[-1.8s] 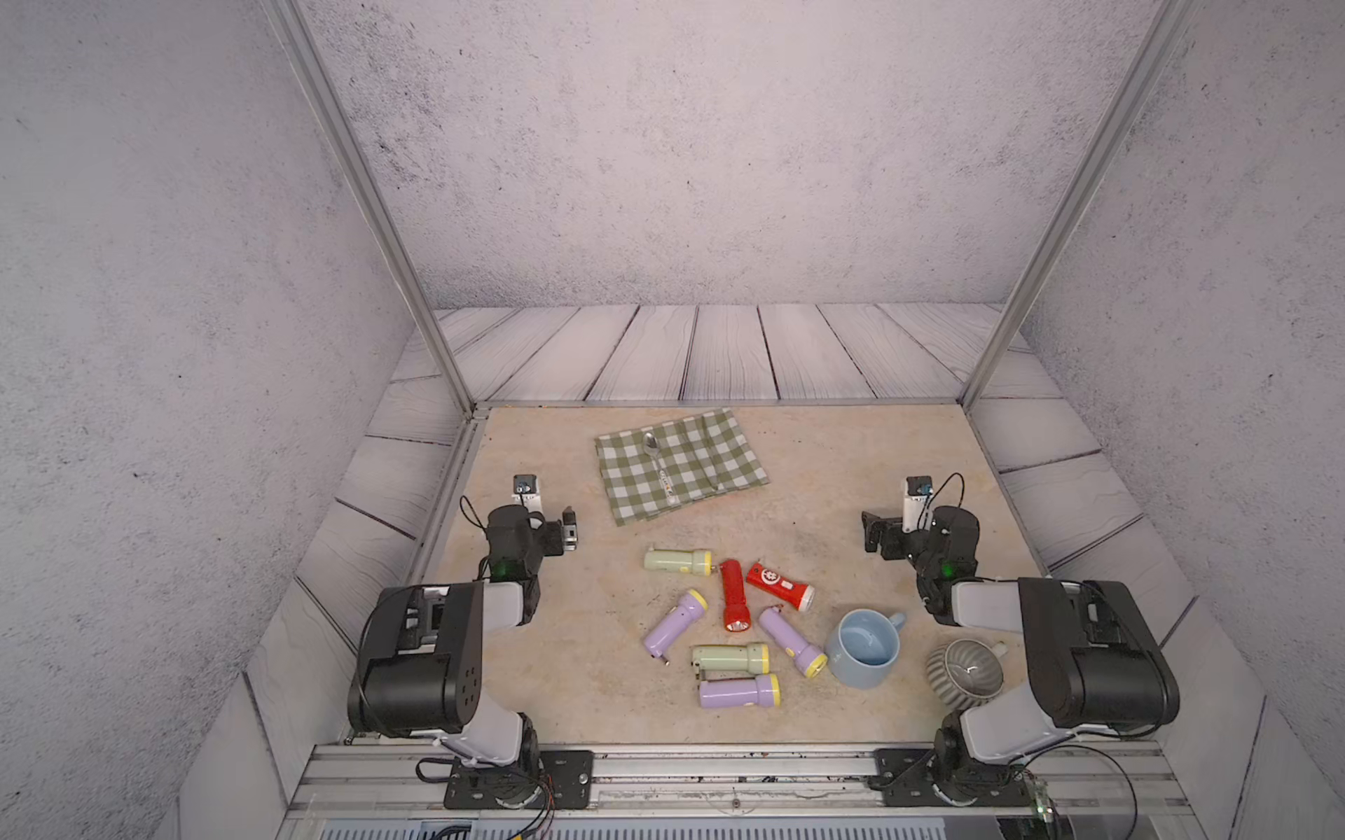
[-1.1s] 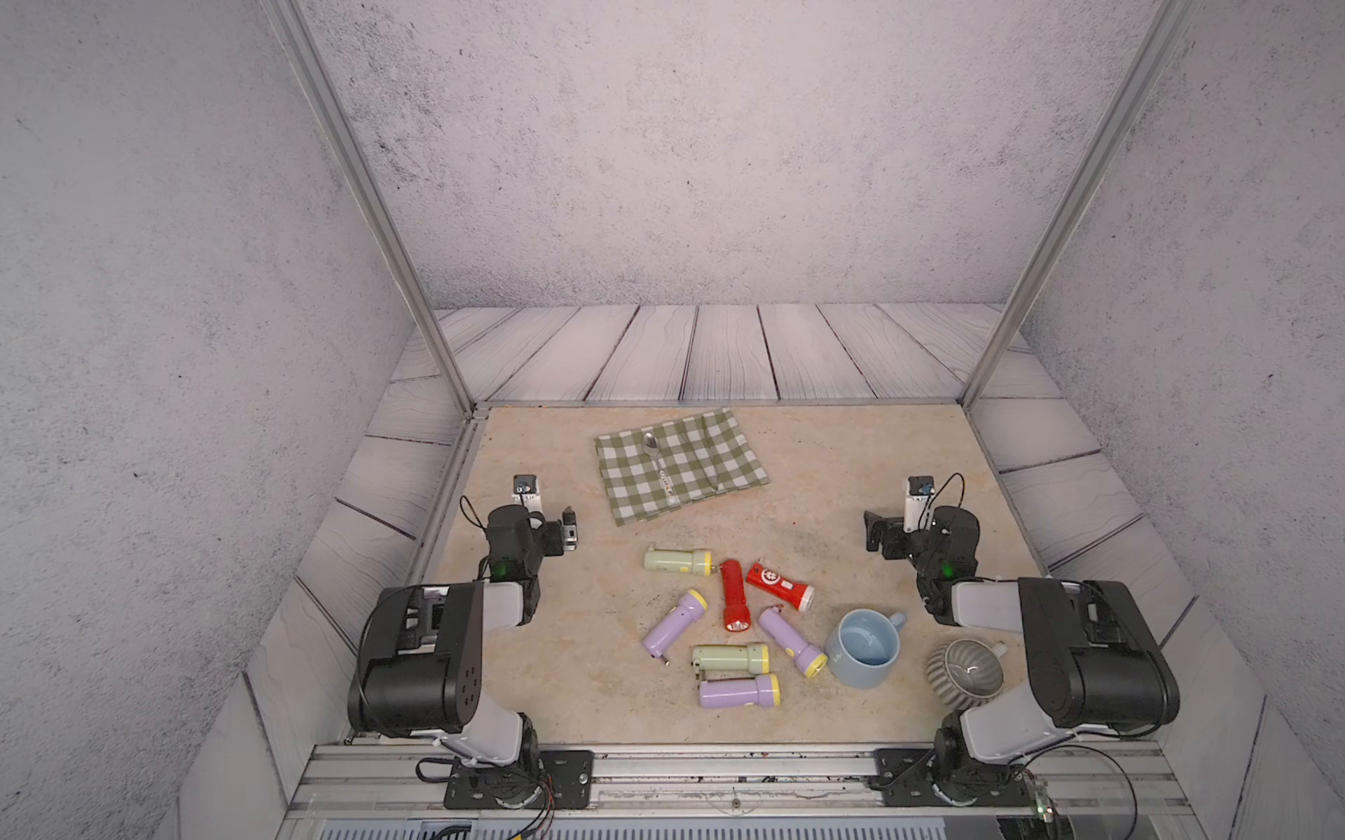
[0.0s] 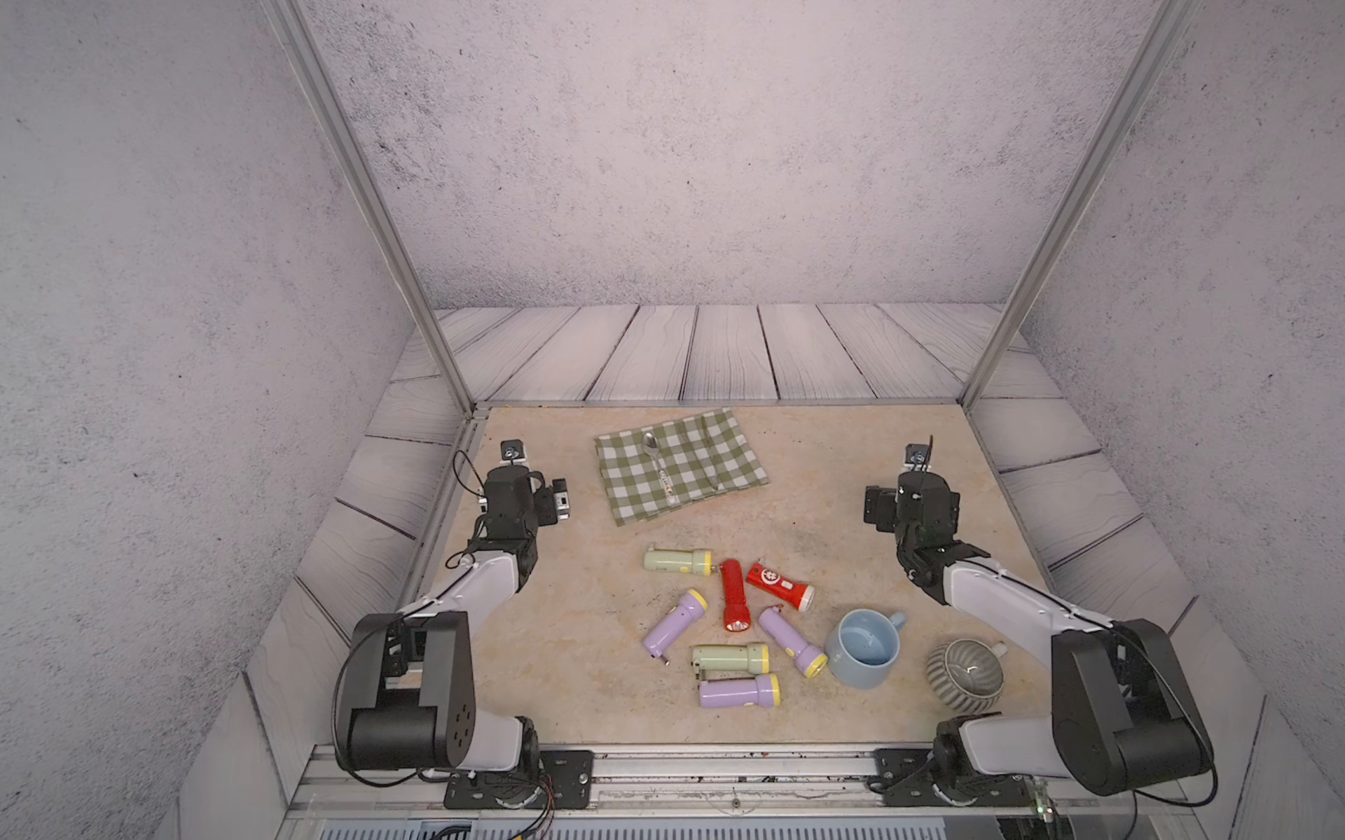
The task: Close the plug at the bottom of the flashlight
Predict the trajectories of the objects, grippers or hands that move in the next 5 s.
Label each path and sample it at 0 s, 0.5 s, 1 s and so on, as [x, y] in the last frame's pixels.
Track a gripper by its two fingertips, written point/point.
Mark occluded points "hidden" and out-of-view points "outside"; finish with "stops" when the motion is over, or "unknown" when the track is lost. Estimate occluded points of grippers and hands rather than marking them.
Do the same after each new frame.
robot's left gripper: [504, 491]/[557, 484] [528, 466]/[584, 460] [512, 493]/[562, 473] [502, 500]/[551, 467] [497, 525]/[544, 486] [544, 540]/[582, 514] [615, 572]/[644, 553] [632, 585]/[663, 564] [640, 580]/[672, 557] [652, 561]/[682, 538] [640, 548]/[669, 527]
robot's right gripper: [878, 489]/[935, 493] [859, 471]/[919, 475] [825, 484]/[861, 479] [813, 492]/[817, 491] [790, 501]/[795, 499] [751, 514]/[755, 511] [714, 512]/[718, 509] [721, 528]/[724, 526] [714, 556]/[716, 555] [698, 572]/[700, 571] [688, 572]/[691, 570]

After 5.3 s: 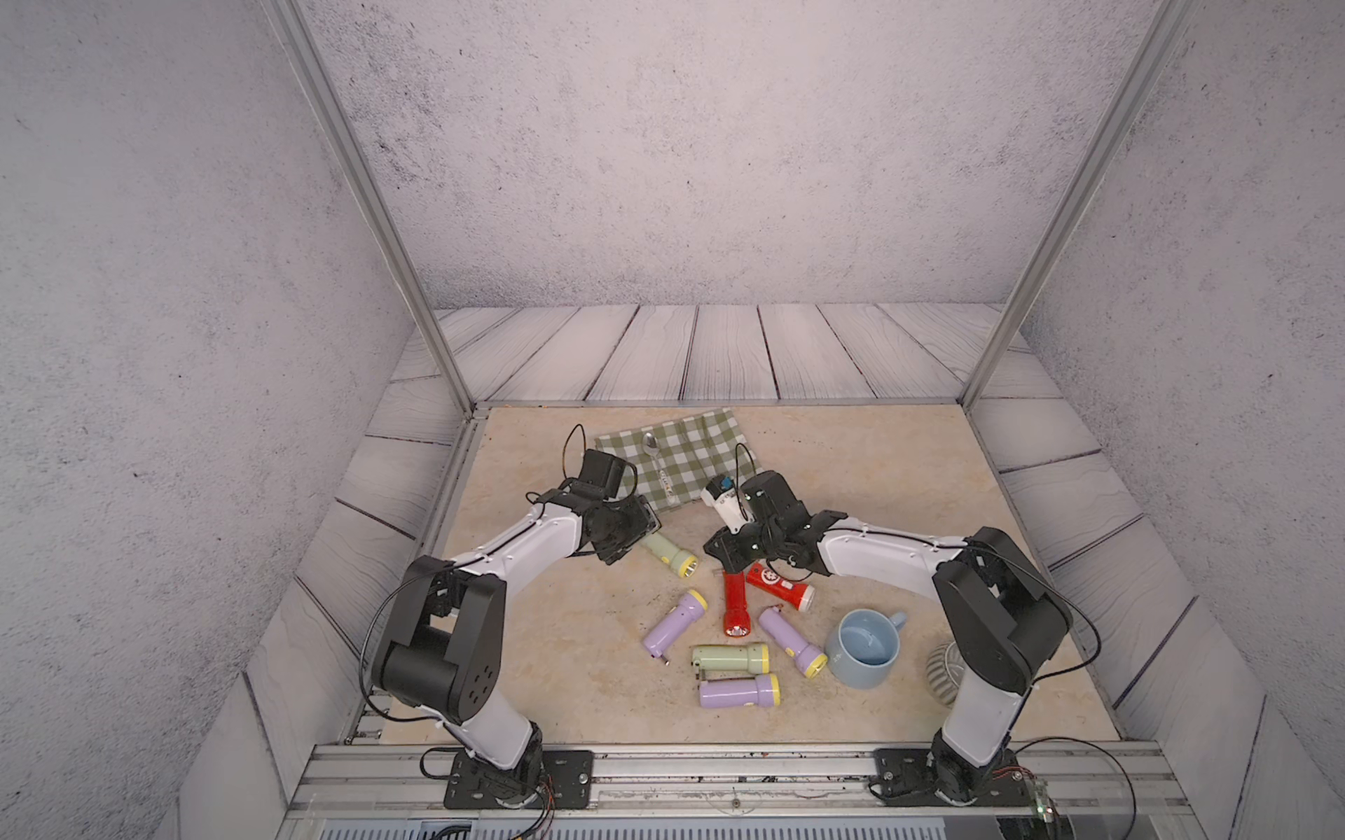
pale green flashlight: [668, 552] [660, 559] [643, 571] [636, 573] [628, 575] [628, 576] [626, 577] [626, 571] [624, 553] [619, 523] [635, 515]
robot's left gripper: [632, 546]/[661, 525] [629, 560]/[660, 537] [627, 562]/[658, 538] [624, 566]/[653, 543] [604, 573]/[636, 550] [598, 572]/[632, 553] [606, 572]/[637, 559] [612, 569]/[632, 563] [612, 544]/[632, 538] [606, 497]/[627, 492] [629, 491]/[649, 493]
robot's right gripper: [705, 549]/[708, 547] [694, 553]/[700, 551] [664, 578]/[670, 574] [645, 580]/[650, 577] [668, 573]/[673, 570] [699, 575]/[706, 571] [704, 574]/[710, 570] [706, 574]/[712, 569] [714, 567]/[719, 564] [726, 554]/[730, 552] [741, 509]/[745, 508]

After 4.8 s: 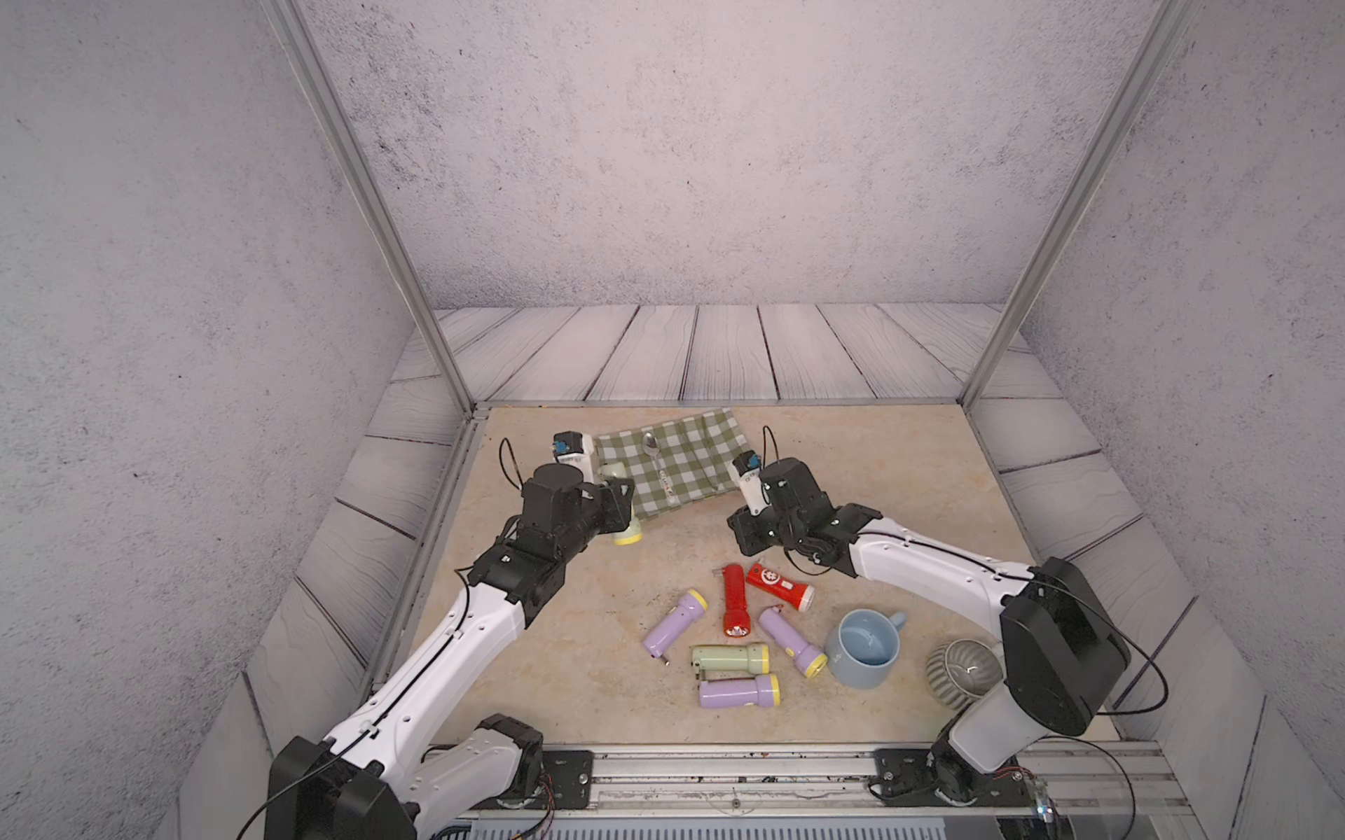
pale green flashlight: [624, 512] [651, 518] [677, 524] [685, 528] [689, 533] [693, 534] [692, 535] [691, 537] [690, 538] [686, 532] [683, 522]
robot's left gripper: [612, 487]/[632, 484] [663, 487]/[679, 496] [686, 501]/[697, 519] [690, 505]/[699, 526] [698, 511]/[704, 534] [704, 512]/[708, 536] [705, 514]/[708, 537] [706, 517]/[709, 539] [706, 518]/[709, 540] [700, 508]/[705, 530] [694, 499]/[702, 518]
robot's right gripper: [729, 522]/[733, 520] [750, 494]/[756, 492] [734, 495]/[747, 490] [724, 461]/[737, 454] [696, 489]/[707, 475] [714, 504]/[726, 476] [695, 528]/[705, 497] [694, 527]/[702, 502] [693, 526]/[697, 511] [683, 544]/[683, 543] [711, 507]/[714, 497]

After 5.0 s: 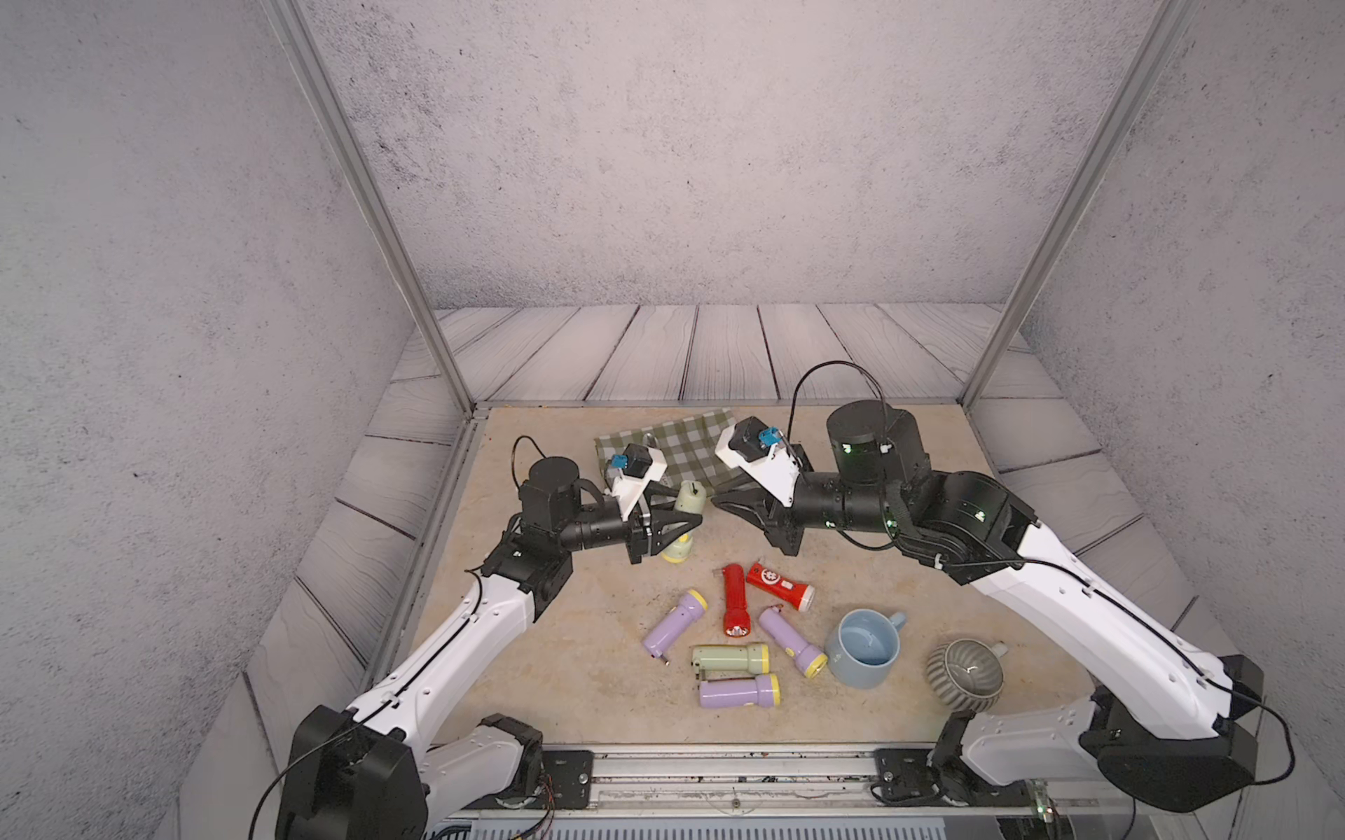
pale green flashlight: [683, 521] [616, 514] [576, 547] [580, 572] stops
robot's left gripper: [692, 498]/[700, 516] [612, 490]/[632, 498] [568, 528]/[591, 529] [572, 555]/[594, 555] [570, 575]/[591, 573] [566, 577]/[586, 575] [566, 579]/[586, 577] [568, 579]/[589, 576] [567, 573]/[599, 569] [548, 516]/[582, 512] [564, 515]/[592, 513]
robot's right gripper: [713, 502]/[717, 492] [744, 497]/[752, 489] [754, 498]/[764, 491] [754, 495]/[765, 488] [752, 496]/[762, 490] [752, 496]/[762, 490] [753, 495]/[763, 489] [753, 496]/[763, 490] [752, 497]/[763, 491] [750, 499]/[761, 493] [732, 576]/[739, 571]

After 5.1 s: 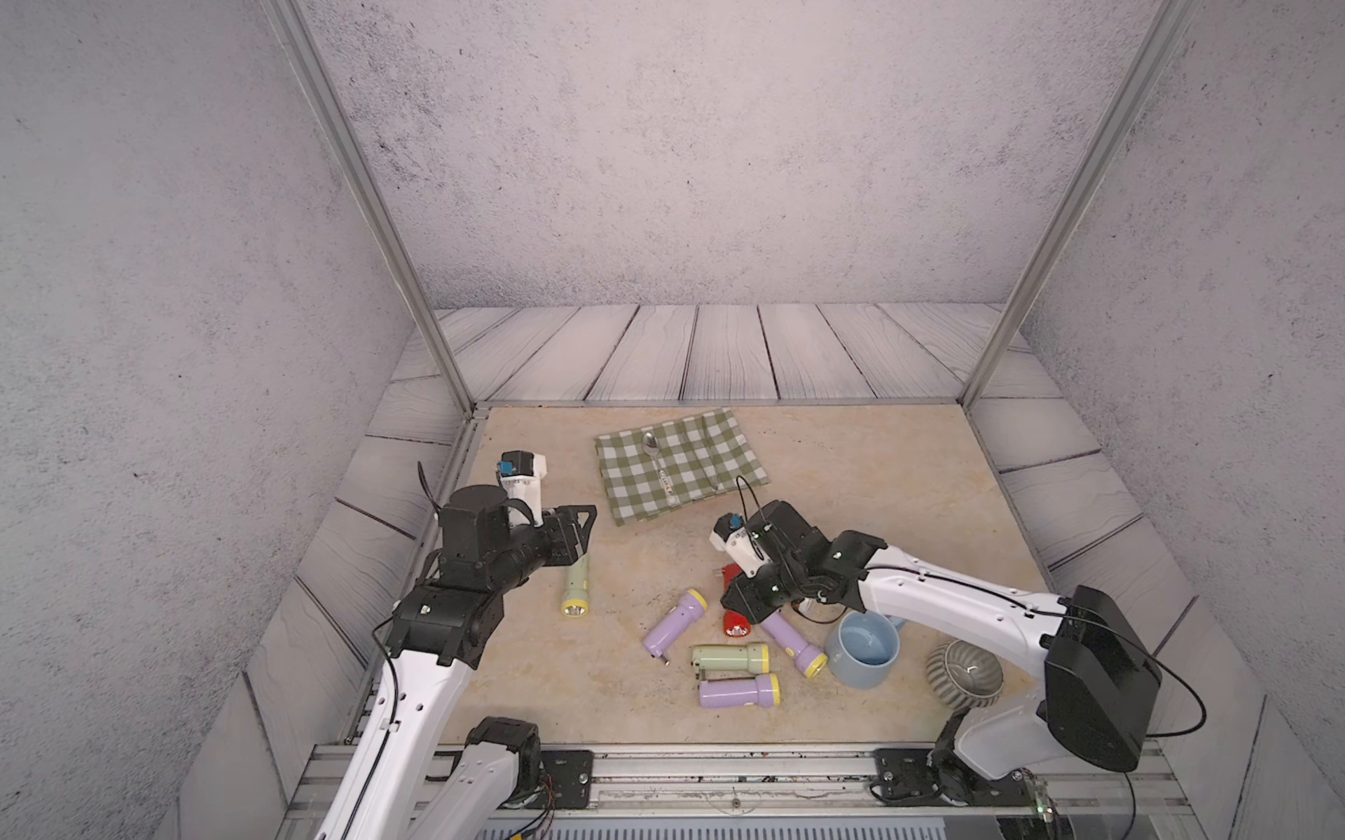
purple flashlight: [675, 624] [675, 624] [669, 622] [656, 610] [641, 595] [635, 587] [640, 590] stops
robot's left gripper: [568, 512]/[596, 510] [556, 514]/[585, 512] [502, 522]/[536, 517] [496, 528]/[531, 522] [529, 550]/[555, 544] [600, 588]/[617, 580] [637, 609]/[655, 603] [637, 616]/[657, 607] [636, 617]/[660, 608] [626, 603]/[652, 593] [613, 601]/[641, 590]
robot's right gripper: [724, 603]/[730, 598] [694, 646]/[698, 642] [675, 654]/[678, 651] [636, 624]/[639, 621] [644, 559]/[648, 556] [639, 530]/[644, 528] [641, 551]/[645, 549] [651, 570]/[655, 567] [672, 586]/[676, 583] [677, 599]/[681, 597] [677, 569]/[681, 567]

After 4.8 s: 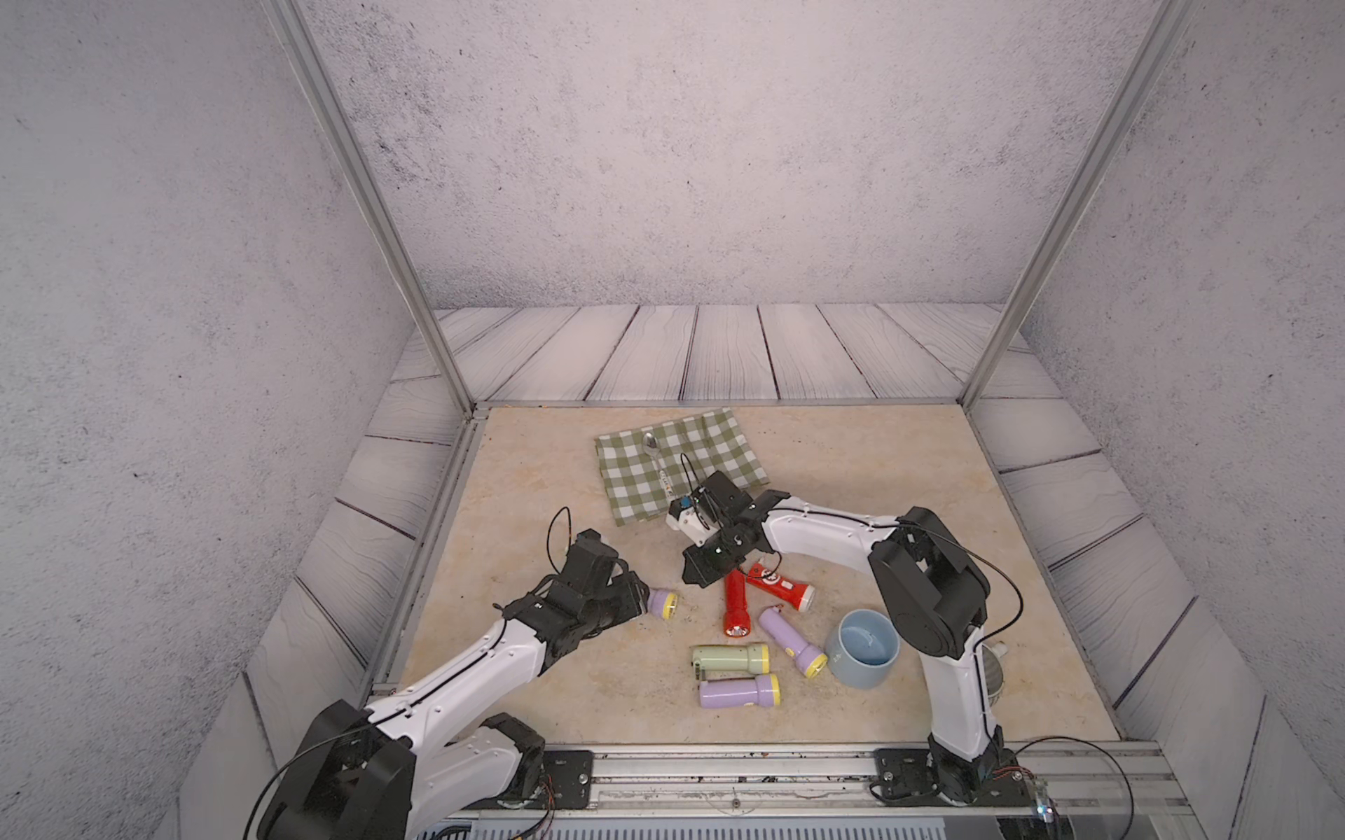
purple flashlight: [641, 598] [647, 594] [649, 590] [652, 590] [656, 590] [665, 577] [676, 544] [696, 544] [707, 541] [712, 546] [714, 550]
robot's left gripper: [621, 601]/[648, 591] [614, 607]/[642, 594] [633, 588]/[660, 577] [638, 572]/[666, 564] [645, 576]/[671, 572] [658, 573]/[677, 571] [680, 511]/[697, 517] [713, 522]/[722, 539] [724, 509]/[729, 533] [733, 526]/[732, 551] [737, 527]/[733, 551]
robot's right gripper: [683, 581]/[687, 578] [668, 587]/[672, 585] [672, 617]/[676, 615] [702, 578]/[708, 576] [726, 572]/[736, 568] [736, 565]/[746, 562] [747, 522]/[757, 520] [742, 495]/[751, 490] [752, 492]/[765, 481] [745, 503]/[746, 481] [744, 541]/[738, 511]

